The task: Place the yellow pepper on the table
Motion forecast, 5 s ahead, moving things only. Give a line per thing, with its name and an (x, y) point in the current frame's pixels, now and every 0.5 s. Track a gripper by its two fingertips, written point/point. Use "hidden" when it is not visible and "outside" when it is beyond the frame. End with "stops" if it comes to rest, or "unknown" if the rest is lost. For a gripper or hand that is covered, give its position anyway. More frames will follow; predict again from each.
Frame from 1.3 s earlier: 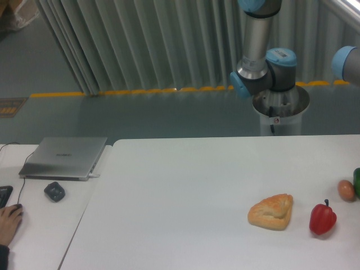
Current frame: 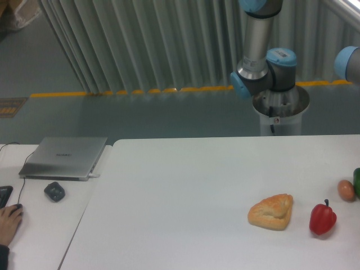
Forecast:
gripper: outside outside outside outside outside outside outside outside outside outside (313, 226)/(298, 216)

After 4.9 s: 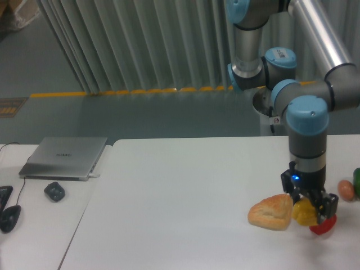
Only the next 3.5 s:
yellow bell pepper: (306, 212) (303, 227) (304, 234) (301, 248) (298, 259) stops
gripper: (316, 222)/(300, 213) (315, 239)/(299, 229) (318, 242)/(302, 232) (326, 239)/(297, 222) (325, 233)/(295, 215) (340, 185)/(323, 162) (324, 168)/(312, 144) (299, 170)/(290, 148)

